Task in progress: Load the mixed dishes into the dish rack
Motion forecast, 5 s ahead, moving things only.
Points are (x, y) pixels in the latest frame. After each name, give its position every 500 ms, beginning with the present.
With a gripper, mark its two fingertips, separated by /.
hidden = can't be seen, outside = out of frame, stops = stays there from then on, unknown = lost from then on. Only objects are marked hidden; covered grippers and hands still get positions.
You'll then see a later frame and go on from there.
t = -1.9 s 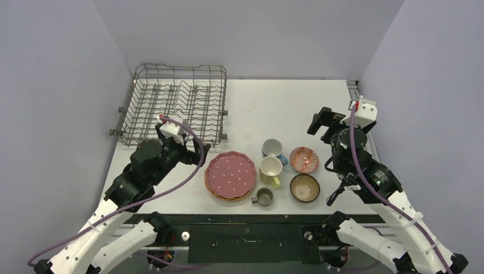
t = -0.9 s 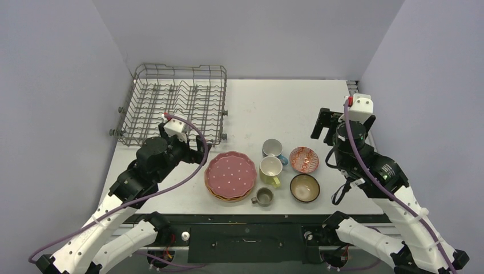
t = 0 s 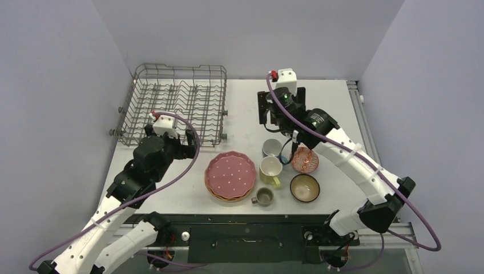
grey wire dish rack: (175, 107) (175, 107) (175, 107) (175, 107) (175, 107) (175, 107) (175, 107) (181, 108) (201, 109) (226, 109) (247, 106)
robot's left gripper: (172, 134)/(197, 137) (164, 133)/(188, 134) stops
robot's right gripper: (266, 110)/(289, 109) (233, 107)/(254, 107) (215, 114)/(232, 115) (209, 121)/(222, 122) (216, 120)/(224, 121) (219, 121)/(223, 122) (222, 119)/(222, 119) (230, 116)/(230, 116) (250, 115)/(250, 115) (279, 116)/(280, 117) (300, 118)/(301, 119)

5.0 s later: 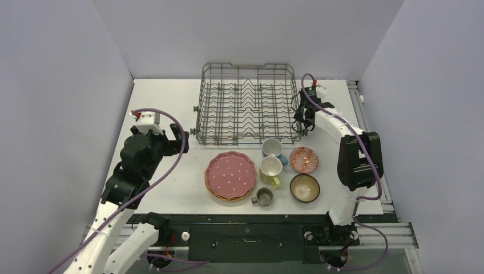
robot's left gripper: (163, 133)/(186, 132) (163, 133)/(187, 132) (163, 133)/(187, 132) (163, 133)/(187, 132) (163, 133)/(187, 132) (163, 133)/(187, 132) (164, 133)/(188, 132) (173, 134)/(195, 135) (188, 141)/(210, 146) (198, 154)/(218, 162) (202, 158)/(222, 167)
robot's right gripper: (300, 118)/(301, 119) (301, 118)/(302, 119) (297, 118)/(298, 119) (291, 118)/(292, 118) (290, 118)/(291, 118) (286, 113)/(291, 114) (288, 105)/(297, 106) (285, 119)/(296, 120) (296, 141)/(308, 142) (310, 165)/(322, 167) (315, 181)/(327, 185)

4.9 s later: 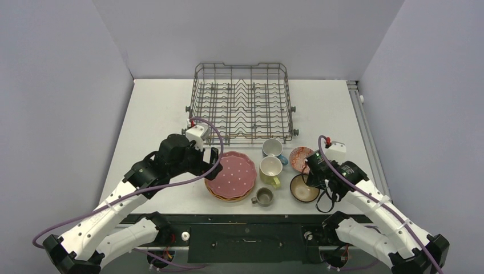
brown bowl with dark rim: (305, 188) (305, 188) (305, 188) (304, 188) (303, 185) (308, 179) (306, 166) (282, 159) (255, 155) (244, 154) (238, 153)
robot's left gripper: (202, 158)/(222, 166) (202, 161)/(221, 170) (202, 161)/(221, 170) (202, 161)/(221, 170) (202, 161)/(221, 170) (202, 161)/(221, 170) (209, 163)/(226, 172) (214, 159)/(230, 167) (215, 160)/(231, 165) (215, 157)/(231, 158) (221, 154)/(229, 153)
robot's right gripper: (315, 180)/(327, 184) (315, 187)/(325, 191) (314, 187)/(321, 191) (314, 193)/(318, 195) (314, 192)/(314, 192) (322, 186)/(322, 186) (324, 170)/(324, 170) (295, 155)/(295, 155) (271, 151)/(272, 151) (258, 149)/(258, 149) (253, 148)/(253, 148)

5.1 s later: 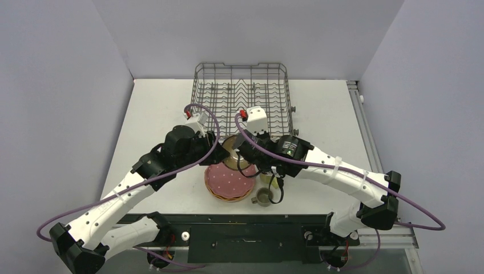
brown bowl with dark rim: (237, 153) (233, 152) (229, 154) (225, 154) (222, 157) (222, 157) (222, 157) (224, 158) (225, 159) (230, 160) (247, 139)
robot's left gripper: (222, 153)/(228, 153) (224, 152)/(225, 152) (222, 154)/(222, 154) (218, 154)/(218, 154) (218, 157)/(218, 157) (219, 157)/(219, 157) (219, 156)/(219, 156) (219, 157)/(219, 157) (219, 157)/(220, 157) (217, 155)/(222, 155) (206, 150)/(219, 153)
robot's right gripper: (253, 148)/(253, 148) (248, 146)/(249, 146) (244, 147)/(253, 145) (239, 147)/(257, 144) (233, 153)/(249, 151) (227, 153)/(240, 153) (226, 155)/(237, 157) (228, 156)/(236, 158) (228, 156)/(236, 158) (232, 158)/(242, 160) (248, 137)/(261, 138)

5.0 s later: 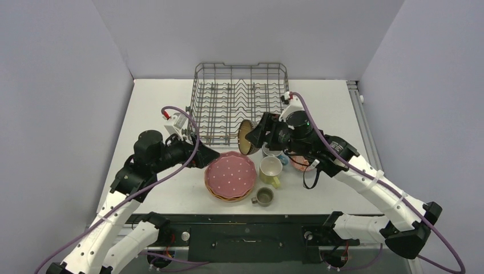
brown bowl with dark rim: (248, 137) (262, 118) hidden hidden hidden (272, 96) (276, 99) stops
robot's left gripper: (205, 150)/(218, 153) (195, 151)/(213, 155) (194, 155)/(212, 160) (189, 153)/(208, 158) stops
robot's right gripper: (248, 135)/(261, 137) (258, 113)/(275, 113) (259, 92)/(275, 91) (261, 94)/(275, 91) (262, 91)/(274, 86) (263, 91)/(273, 85) (270, 83)/(270, 83) (270, 87)/(270, 87) (272, 82)/(277, 80) (275, 86)/(283, 87) (269, 104)/(277, 107)

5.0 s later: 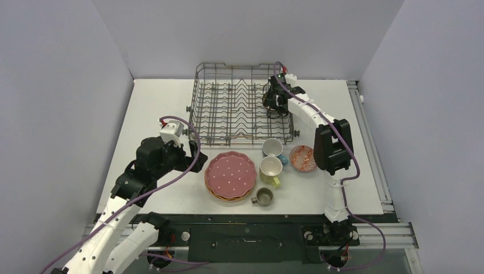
brown bowl with dark rim: (275, 101) (274, 102) (273, 102) (272, 103) hidden hidden hidden hidden (275, 100) (274, 111) (269, 139)
robot's right gripper: (269, 104)/(276, 108) (265, 96)/(273, 100) (263, 97)/(271, 98) (264, 102)/(271, 102) (260, 108)/(266, 107) (263, 107)/(268, 106) (265, 105)/(265, 105) (265, 105)/(265, 105) (265, 106)/(265, 106) (262, 120)/(262, 120) (263, 156)/(263, 156)

